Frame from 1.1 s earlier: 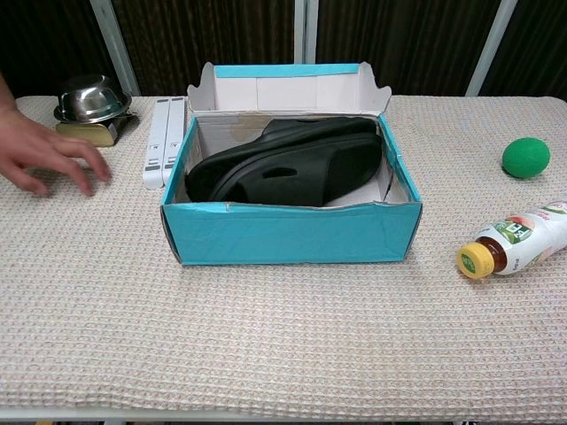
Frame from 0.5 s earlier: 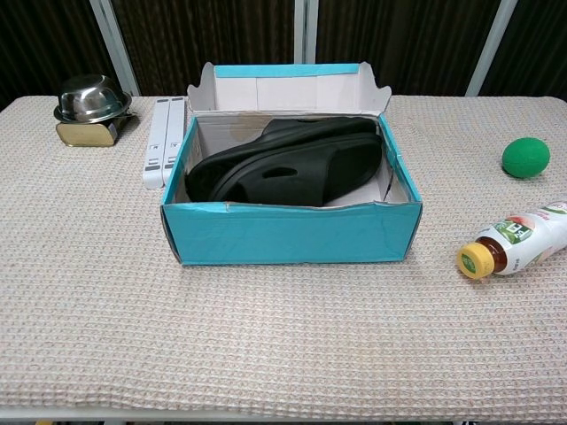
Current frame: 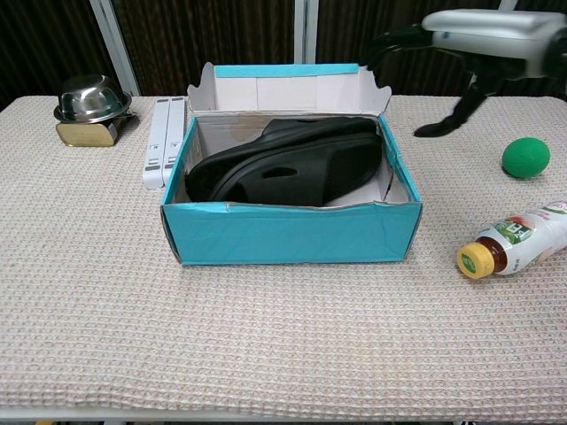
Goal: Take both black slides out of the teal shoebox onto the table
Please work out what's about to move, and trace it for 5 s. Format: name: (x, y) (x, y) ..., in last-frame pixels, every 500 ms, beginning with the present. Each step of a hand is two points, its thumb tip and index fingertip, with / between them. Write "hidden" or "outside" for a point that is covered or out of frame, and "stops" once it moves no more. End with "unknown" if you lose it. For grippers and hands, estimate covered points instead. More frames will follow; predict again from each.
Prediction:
black slide sandal: (295, 173) (294, 172) (289, 174) (289, 157) (353, 105) (487, 67) (493, 101) (470, 120) stops
left robot hand: outside outside outside outside outside outside outside outside outside (117, 118)/(152, 58) (177, 140)/(207, 80)
right robot hand: (415, 134)/(369, 69) (337, 162)/(274, 95) (313, 172)/(245, 120) (305, 149)/(235, 127) (381, 97)/(307, 74) (528, 64)/(462, 28) (512, 83)/(466, 46) (473, 100)/(456, 49) (481, 90)/(480, 25) outside outside

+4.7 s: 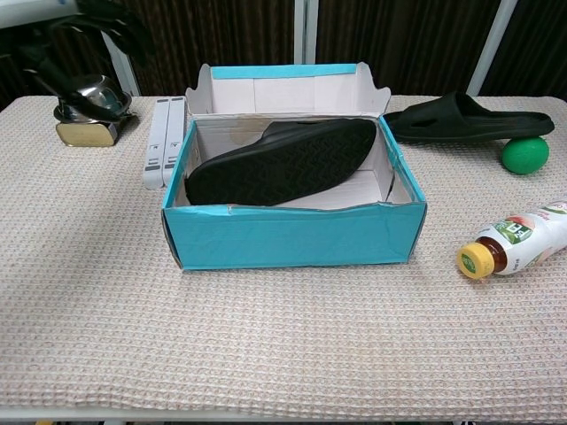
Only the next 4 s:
black slide sandal: (281, 164) (281, 164) (281, 164) (282, 164) (283, 155) (265, 94) (79, 63) (18, 138) (51, 196)
left robot hand: (117, 118)/(152, 58) (217, 154)/(244, 95) (234, 175)/(255, 120) (248, 188)/(265, 133) (261, 173)/(265, 133) (241, 118)/(232, 78) (57, 91)/(46, 38) outside (12, 151)/(21, 138)

